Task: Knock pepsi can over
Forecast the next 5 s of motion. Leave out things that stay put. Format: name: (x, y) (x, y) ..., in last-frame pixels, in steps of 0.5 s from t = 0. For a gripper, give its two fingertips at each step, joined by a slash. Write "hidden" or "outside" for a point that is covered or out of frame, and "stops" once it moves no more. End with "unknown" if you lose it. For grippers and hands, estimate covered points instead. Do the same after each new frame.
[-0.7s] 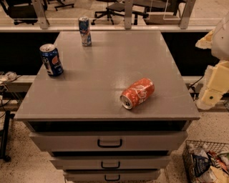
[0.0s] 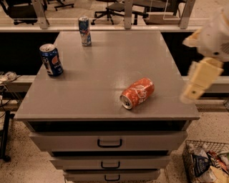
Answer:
blue Pepsi can: (52, 60) (52, 60) (52, 60) (52, 60) (52, 60) (52, 60) (52, 60) (52, 58) (57, 50) (66, 36) (78, 29)
robot gripper: (187, 100)/(183, 96) (154, 90)/(151, 86) (122, 80)/(119, 76) (94, 76)/(93, 72) (71, 79)/(70, 74) (55, 73)/(57, 65) (43, 68)/(48, 58) (40, 63)/(45, 55) (46, 53)/(50, 46) (56, 41)/(59, 34) (70, 36)/(73, 29)

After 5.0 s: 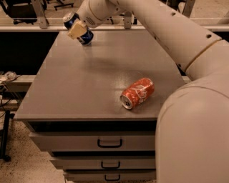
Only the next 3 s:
blue Pepsi can: (78, 29) (81, 46) (81, 57) (80, 64) (75, 70) (70, 75) (64, 80)
robot gripper: (70, 36)/(73, 29) (76, 55)/(78, 46) (78, 66)/(80, 57) (78, 74)/(80, 65) (82, 76)/(83, 67) (88, 75)/(88, 66) (93, 74)/(93, 64)

